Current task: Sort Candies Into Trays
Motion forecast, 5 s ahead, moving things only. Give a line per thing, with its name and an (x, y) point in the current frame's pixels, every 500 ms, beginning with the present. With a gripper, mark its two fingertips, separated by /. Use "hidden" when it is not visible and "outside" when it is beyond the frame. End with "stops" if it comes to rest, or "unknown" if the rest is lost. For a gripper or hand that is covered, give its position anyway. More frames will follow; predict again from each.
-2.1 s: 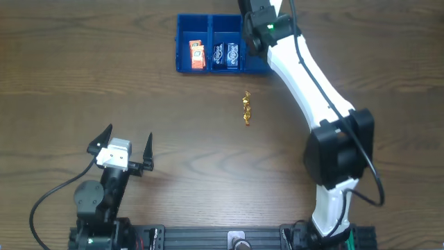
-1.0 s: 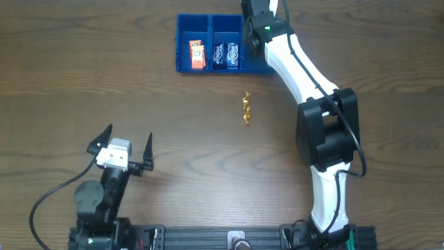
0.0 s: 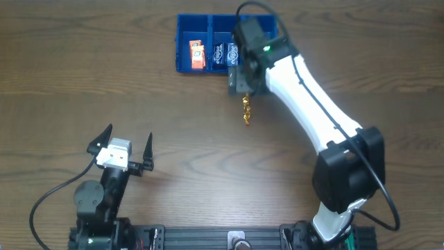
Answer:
robot's right gripper: (237, 83)/(269, 84) (234, 116)/(261, 117) (235, 116)/(258, 117) (240, 112)/(257, 113) (244, 110)/(256, 110) (247, 109)/(252, 110) (249, 105)/(254, 105) (270, 27)/(276, 28) (264, 42)/(269, 43) (257, 39)/(262, 39) (252, 40)/(259, 40)

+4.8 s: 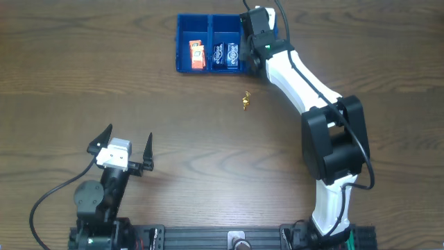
robot's right gripper: (254, 39)/(260, 40) (247, 40)/(263, 41) (240, 38)/(272, 41) (235, 69)/(269, 71) (237, 91)/(266, 94) (235, 95)/(255, 97) (240, 96)/(248, 97) (244, 93)/(249, 94) (268, 16)/(275, 17) (270, 37)/(275, 38) (268, 39)/(273, 39)

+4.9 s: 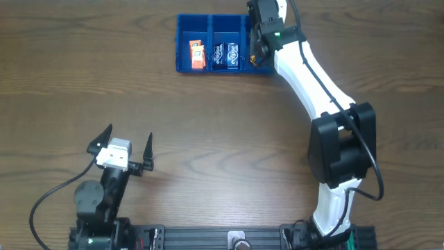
robot's right gripper: (269, 37)/(274, 37) (266, 38)/(273, 39) (259, 38)/(280, 39) (259, 32)/(295, 34) (300, 31)/(340, 38) (319, 68)/(358, 79) (324, 103)/(360, 115) (315, 115)/(352, 120) (313, 116)/(351, 119) (315, 122)/(354, 125) (311, 124)/(348, 126)

